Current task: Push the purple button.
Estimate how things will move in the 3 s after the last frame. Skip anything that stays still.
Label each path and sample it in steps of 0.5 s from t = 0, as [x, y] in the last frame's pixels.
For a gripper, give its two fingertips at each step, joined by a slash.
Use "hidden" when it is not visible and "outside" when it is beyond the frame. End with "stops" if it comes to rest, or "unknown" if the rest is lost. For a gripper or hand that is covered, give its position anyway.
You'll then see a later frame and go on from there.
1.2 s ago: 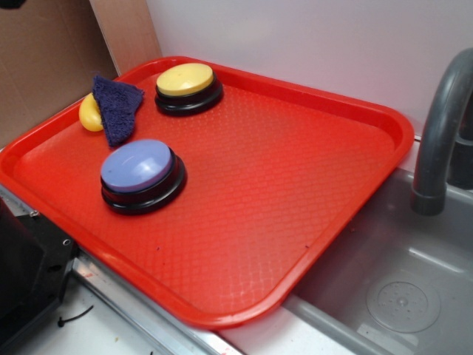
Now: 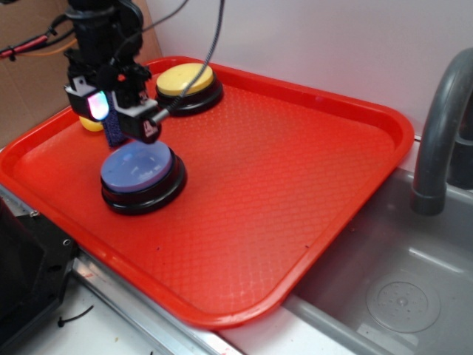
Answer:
robot's right gripper: [99, 116]/[141, 131] [115, 143]/[153, 162] [112, 141]/[150, 161] [101, 97]/[141, 116] [99, 91]/[139, 110] [72, 55]/[114, 73] [57, 29]/[101, 46]

